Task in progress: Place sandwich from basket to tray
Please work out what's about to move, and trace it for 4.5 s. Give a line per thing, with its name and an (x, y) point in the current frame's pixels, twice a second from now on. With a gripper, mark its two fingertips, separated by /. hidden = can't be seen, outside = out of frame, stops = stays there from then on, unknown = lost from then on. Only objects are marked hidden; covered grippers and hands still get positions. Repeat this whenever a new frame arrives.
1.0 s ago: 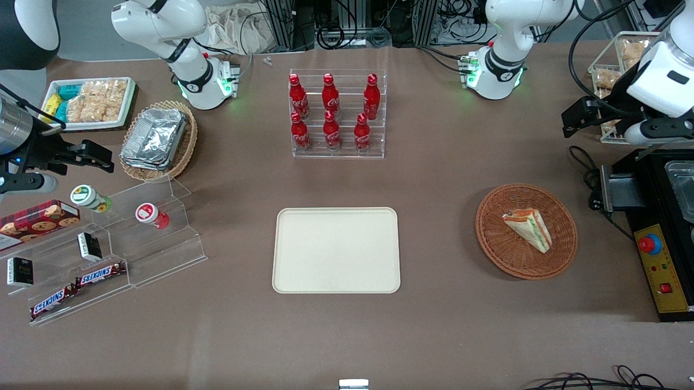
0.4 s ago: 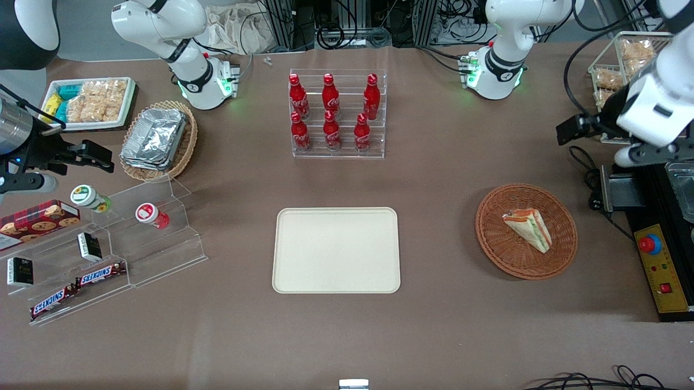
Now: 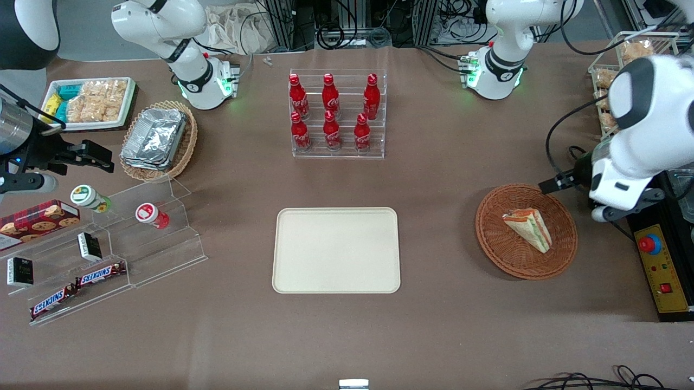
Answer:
wrapped triangular sandwich: (529, 229) (529, 229) (529, 229) (531, 231) (528, 231) (442, 232) (399, 237) (382, 243) stops
gripper: (544, 193)/(577, 180) (521, 220)/(544, 202) (516, 234)/(533, 214) (527, 234)/(534, 225) (531, 233)/(537, 227) (430, 219)/(435, 217) (386, 229)/(391, 230) (374, 235)/(392, 238) (396, 246)/(430, 246) (461, 209)/(501, 203)

